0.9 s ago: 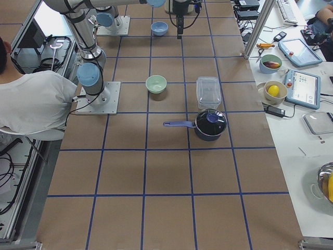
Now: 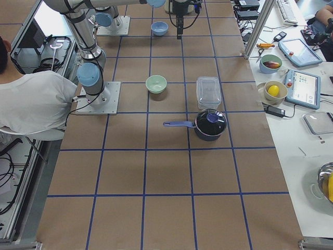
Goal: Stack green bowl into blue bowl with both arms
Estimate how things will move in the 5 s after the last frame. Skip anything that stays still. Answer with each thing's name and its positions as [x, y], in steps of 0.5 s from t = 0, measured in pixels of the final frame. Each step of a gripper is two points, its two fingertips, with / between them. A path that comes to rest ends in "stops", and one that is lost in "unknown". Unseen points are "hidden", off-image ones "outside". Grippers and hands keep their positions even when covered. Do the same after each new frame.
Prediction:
blue bowl: [159, 29] [159, 29] [159, 29] [162, 29] [166, 29] [170, 36] [175, 46] [177, 50] stops
left gripper: outside outside [160, 34]/[160, 32] [163, 35]/[163, 32] [167, 35]/[167, 33] [172, 42]/[172, 40] [177, 52]/[177, 50] outside outside outside outside
right gripper: [179, 39]/[179, 36] [179, 39]/[179, 36] [179, 39]/[179, 36] [179, 39]/[179, 37] [179, 39]/[179, 37] [178, 40]/[178, 37] [178, 40]/[178, 38] [178, 43]/[178, 41] [178, 48]/[178, 45] [171, 65]/[171, 61] [162, 83]/[163, 79]

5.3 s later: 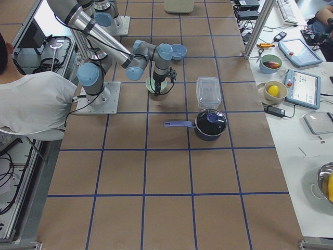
green bowl: [156, 84] [156, 84] [156, 84] [157, 82] [169, 66] [177, 55] [177, 52] stops
right gripper: [156, 96]/[157, 92] [155, 96]/[156, 92] [154, 95]/[155, 91] [157, 91]/[158, 88] [168, 74]/[169, 72] [175, 62]/[176, 60] [175, 58]/[175, 56] [175, 54]/[175, 52] [178, 47]/[179, 44] [182, 40]/[183, 37] [182, 40]/[182, 37]

